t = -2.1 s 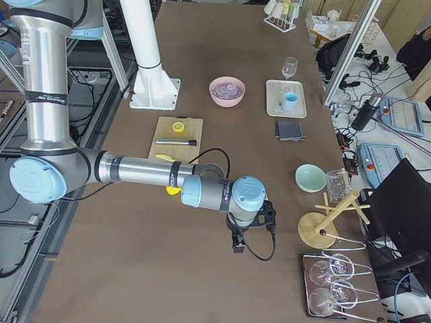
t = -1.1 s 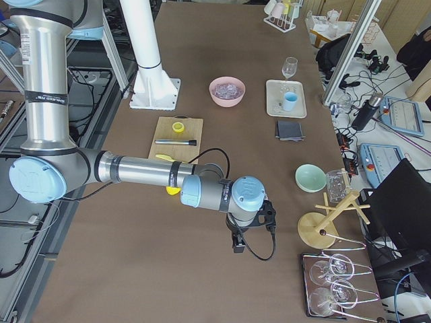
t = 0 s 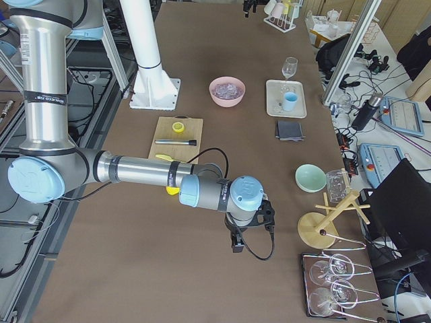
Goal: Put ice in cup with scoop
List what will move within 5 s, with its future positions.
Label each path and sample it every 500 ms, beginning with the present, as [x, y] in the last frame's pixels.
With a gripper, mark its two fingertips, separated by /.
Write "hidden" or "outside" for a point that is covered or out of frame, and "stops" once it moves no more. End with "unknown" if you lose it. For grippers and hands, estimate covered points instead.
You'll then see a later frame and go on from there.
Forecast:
metal scoop: hidden hidden hidden [248, 196] [248, 196] [248, 196] [248, 195] [248, 193] [249, 190] [256, 167] [263, 145]
robot's left gripper: [254, 14]/[247, 18] [252, 26]/[242, 29] [250, 32]/[239, 34] [240, 48]/[228, 48] [237, 57]/[224, 57] [240, 68]/[227, 66] [242, 75]/[228, 73] [238, 79]/[224, 76] [234, 83]/[221, 80] [238, 85]/[224, 83] [234, 88]/[220, 87]
robot's right gripper: [231, 220]/[235, 245] [236, 210]/[239, 234] [246, 184]/[246, 204] [242, 181]/[240, 200] [233, 182]/[231, 200] [228, 183]/[226, 201] [227, 189]/[226, 199] [227, 191]/[226, 197] [227, 189]/[227, 193] [233, 171]/[234, 175] [242, 154]/[244, 158]

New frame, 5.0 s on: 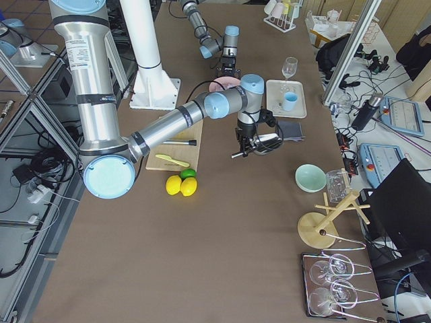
metal scoop: [263, 145] [258, 130] [253, 115] [247, 105] [240, 97] [233, 88] [229, 89] [228, 90] [229, 91] [232, 90] [233, 90]
robot's right gripper: [242, 154]/[244, 158] [247, 144]/[251, 146] [250, 134]/[255, 135] [247, 117]/[252, 117] [239, 96]/[244, 96] [233, 93]/[237, 93] [227, 96]/[231, 96] [227, 97]/[231, 98] [228, 99]/[232, 99] [231, 99]/[235, 100] [231, 101]/[235, 101]

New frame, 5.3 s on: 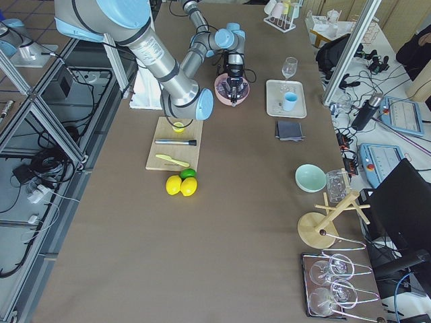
metal scoop: [233, 90] [233, 92] [233, 92] [233, 92] [232, 91] [231, 89] [229, 88] [242, 90] [261, 95] [276, 97] [279, 93]
robot's left gripper: [235, 85]/[221, 84] [234, 86]/[221, 84] [234, 86]/[220, 85] [237, 85]/[223, 84] [243, 80]/[230, 79] [244, 79]/[231, 78] [242, 81]/[229, 80] [238, 84]/[224, 82] [238, 83]/[225, 82] [244, 65]/[230, 65] [251, 43]/[241, 46]
robot's right gripper: [231, 102]/[235, 102] [231, 106]/[234, 106] [231, 108]/[234, 109] [232, 107]/[236, 107] [232, 107]/[236, 107] [230, 106]/[234, 106] [228, 103]/[232, 103] [237, 99]/[240, 100] [250, 107]/[253, 109] [260, 106]/[262, 109] [261, 96]/[263, 98]

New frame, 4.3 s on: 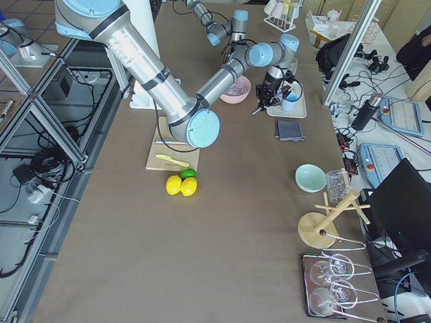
metal scoop: [275, 98] [278, 94] [281, 91] [283, 90] [283, 92] [284, 95] [285, 97] [286, 96] [285, 95] stops
robot's left gripper: [242, 73]/[228, 72] [249, 49]/[238, 51] [255, 28]/[247, 33] [252, 12]/[247, 18] outside/[242, 4] outside/[241, 1] stops
robot's right gripper: [259, 108]/[261, 110] [260, 98]/[262, 101] [265, 94]/[267, 97] [267, 94]/[270, 97] [266, 97]/[269, 100] [269, 102]/[272, 105] [270, 101]/[273, 103] [271, 97]/[274, 100] [271, 97]/[275, 99] stops

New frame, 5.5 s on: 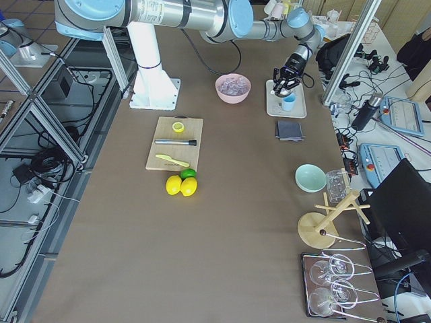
metal scoop: [284, 91] [285, 90] [286, 88] [287, 86] [288, 85] [289, 85] [291, 84] [294, 84] [295, 95] [297, 112] [289, 131]
robot's right gripper: [272, 93]/[276, 95] [275, 90]/[278, 92] [275, 90]/[279, 92] [276, 88]/[280, 90] [277, 87]/[281, 88] [278, 87]/[282, 88] [279, 87]/[283, 89] [281, 86]/[285, 88] [293, 93]/[297, 95] [291, 115]/[295, 117] [265, 142]/[268, 145]

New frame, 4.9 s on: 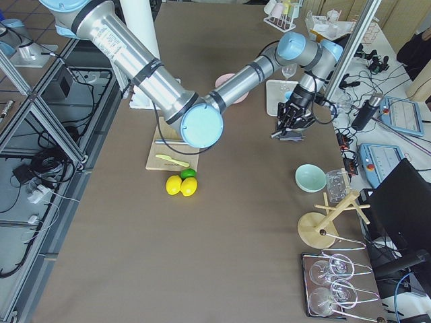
metal scoop: [298, 125] [274, 147] [263, 167] [255, 181] [252, 185] [249, 189] stops
robot's right gripper: [272, 137]/[275, 140] [251, 147]/[253, 151] [234, 166]/[235, 171] [232, 181]/[232, 185] [228, 184]/[227, 188] [225, 187]/[224, 191] [226, 187]/[225, 192] [229, 182]/[228, 198] [243, 175]/[245, 194] [256, 182]/[256, 205] [235, 213]/[234, 240]

